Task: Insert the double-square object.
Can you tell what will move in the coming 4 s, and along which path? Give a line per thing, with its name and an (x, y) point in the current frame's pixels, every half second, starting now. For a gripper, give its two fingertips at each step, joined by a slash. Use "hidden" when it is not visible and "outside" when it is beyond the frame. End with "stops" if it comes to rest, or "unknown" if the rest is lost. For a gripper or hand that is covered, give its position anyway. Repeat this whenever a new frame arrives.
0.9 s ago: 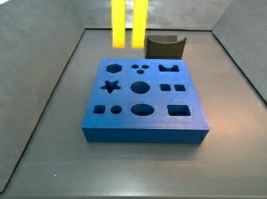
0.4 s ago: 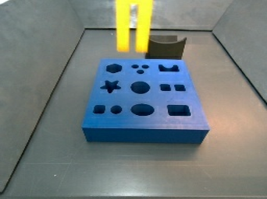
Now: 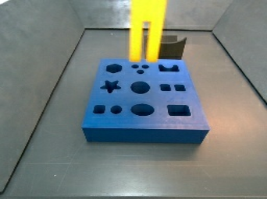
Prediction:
yellow double-square peg: (147, 13) (166, 17) (187, 24) (187, 35) (186, 46) (186, 49) (186, 53) (182, 57) (177, 62)
robot gripper: outside outside (172, 5)/(212, 4) (172, 18)/(211, 17) (172, 31)/(210, 31) (172, 34)/(209, 34) (172, 39)/(209, 37) (168, 44)/(203, 43) (163, 49)/(198, 49)

